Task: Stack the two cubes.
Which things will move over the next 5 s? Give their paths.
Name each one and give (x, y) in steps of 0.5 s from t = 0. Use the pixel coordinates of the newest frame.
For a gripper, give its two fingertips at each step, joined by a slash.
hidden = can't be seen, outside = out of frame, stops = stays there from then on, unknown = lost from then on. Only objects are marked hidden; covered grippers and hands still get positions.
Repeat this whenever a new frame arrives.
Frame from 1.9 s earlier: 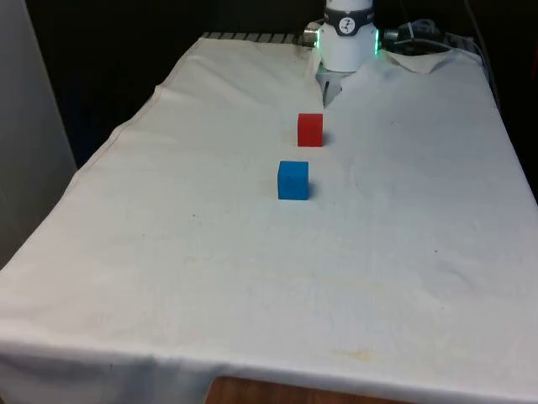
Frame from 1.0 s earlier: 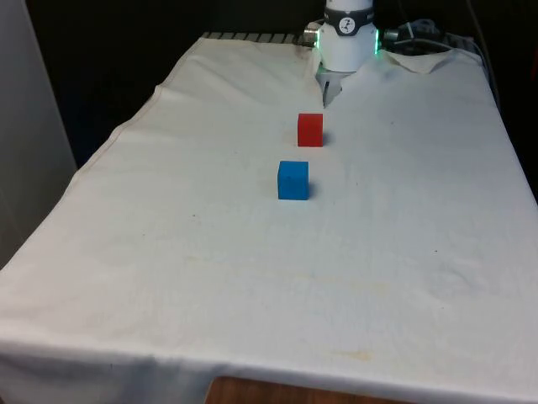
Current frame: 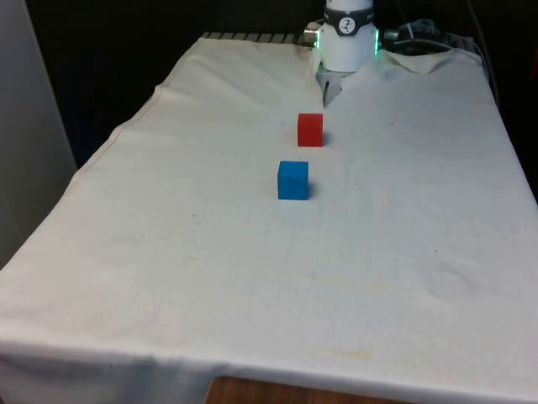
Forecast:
black two-finger gripper: outside outside (314, 13)/(371, 13) (311, 15)/(367, 15) (307, 22)/(363, 22) (304, 39)/(358, 40) (304, 62)/(355, 62) (302, 77)/(352, 77) (297, 94)/(346, 95) (293, 107)/(341, 109) (290, 114)/(337, 116)

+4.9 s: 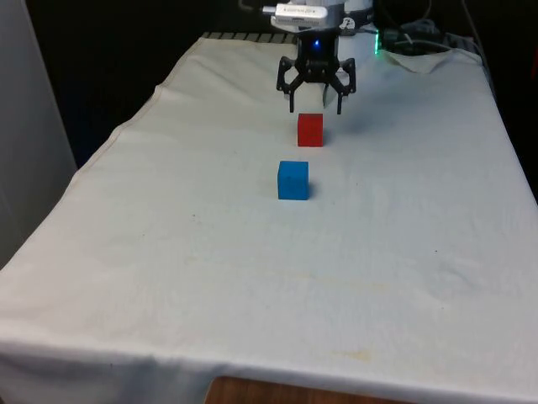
red cube: (310, 130) (310, 130) (306, 130) (303, 130) (303, 116) (303, 103) (303, 96) (298, 99) (292, 108) (288, 121) (287, 134)
black two-finger gripper: (292, 112)/(339, 114) (285, 122)/(332, 125) (287, 130)/(324, 132) (288, 136)/(317, 138) (288, 123)/(317, 125) (288, 111)/(318, 112) (288, 104)/(319, 105) (283, 107)/(315, 109) (276, 115)/(309, 118) (272, 128)/(306, 130) (270, 142)/(305, 144)

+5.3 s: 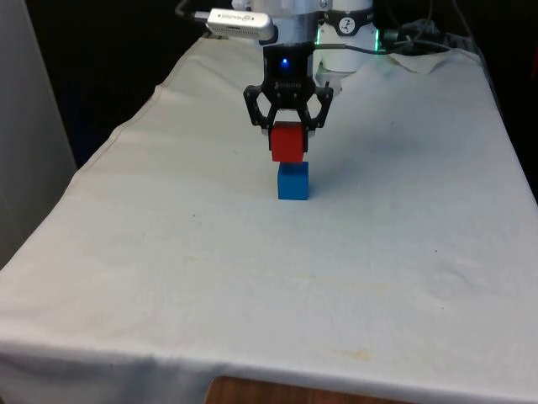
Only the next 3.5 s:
red cube: (288, 141) (292, 143) (295, 143) (297, 145) (298, 153) stops
black two-finger gripper: (271, 150)/(306, 152) (275, 151)/(310, 152) (279, 151)/(314, 153) (280, 153)/(315, 154) (281, 162)/(316, 162) (279, 166)/(318, 167) (275, 152)/(323, 152) (272, 139)/(329, 138)

